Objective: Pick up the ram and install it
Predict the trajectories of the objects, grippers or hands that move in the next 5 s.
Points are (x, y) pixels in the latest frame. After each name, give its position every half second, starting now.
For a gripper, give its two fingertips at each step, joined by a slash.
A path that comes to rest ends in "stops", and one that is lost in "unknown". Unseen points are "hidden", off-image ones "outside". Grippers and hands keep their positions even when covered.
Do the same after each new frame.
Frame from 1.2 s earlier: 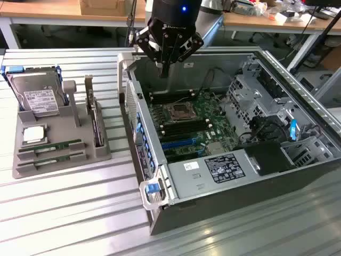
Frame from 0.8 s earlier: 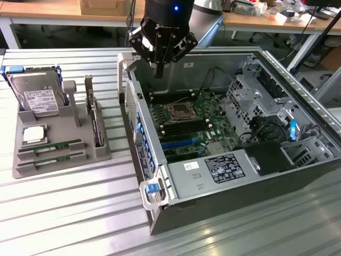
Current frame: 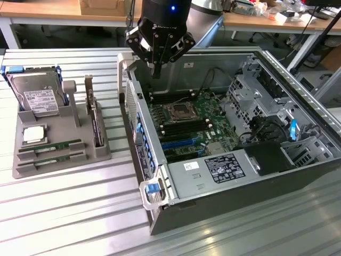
gripper: (156, 76)/(156, 76) (156, 76)/(155, 76) (155, 76)/(155, 76) (154, 76)/(154, 76) (153, 76)/(153, 76) (152, 76)/(152, 76) (151, 77)/(151, 77) stops

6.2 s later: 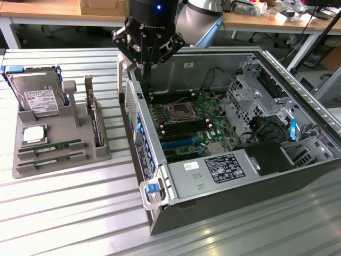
gripper: (147, 77)/(146, 77) (144, 77)/(144, 77) (143, 77)/(142, 77) (142, 77)/(141, 77) (141, 77)/(140, 77) (140, 77)/(140, 77) (139, 77)/(139, 77) (138, 77)/(137, 78) stops

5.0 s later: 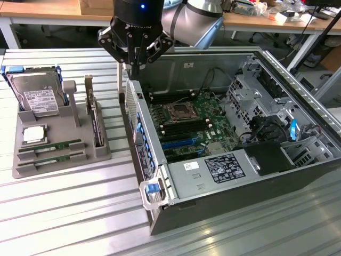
gripper: (136, 78)/(135, 78) (135, 78)/(135, 78) (134, 78)/(134, 78) (134, 78)/(134, 78) (133, 78)/(133, 78) (133, 78)/(133, 78) (132, 78)/(132, 78) (131, 78)/(131, 78) (130, 78)/(130, 78) stops

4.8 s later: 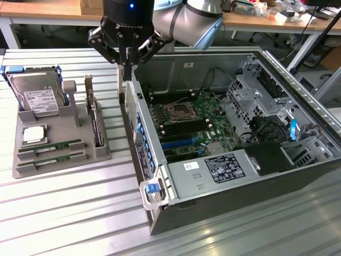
gripper: (128, 78)/(128, 78) (128, 78)/(127, 78) (127, 78)/(127, 78) (126, 78)/(126, 78) (126, 78)/(125, 78) (125, 78)/(125, 78) (125, 78)/(124, 78) (124, 78)/(124, 78) (123, 79)/(123, 79) (120, 79)/(120, 79) (119, 79)/(118, 79)

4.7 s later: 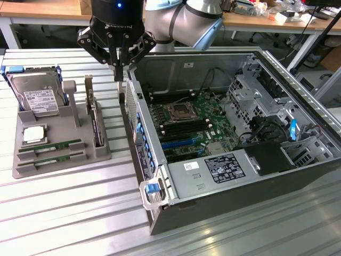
gripper: (120, 79)/(120, 79) (118, 79)/(118, 79) (117, 79)/(117, 79) (116, 79)/(115, 79) (114, 79)/(114, 79) (113, 79)/(113, 79) (112, 79)/(112, 79) (111, 79)/(111, 79) (110, 80)/(110, 80) (109, 80)/(109, 80) (107, 80)/(107, 80)

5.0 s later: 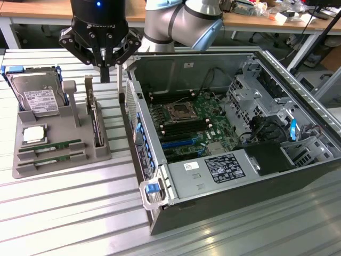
gripper: (107, 80)/(107, 80) (106, 80)/(105, 80) (105, 80)/(104, 80) (104, 80)/(104, 80) (102, 80)/(102, 80) (100, 81)/(100, 81) (99, 81)/(98, 81) (98, 81)/(97, 81) (96, 81)/(96, 81) stops

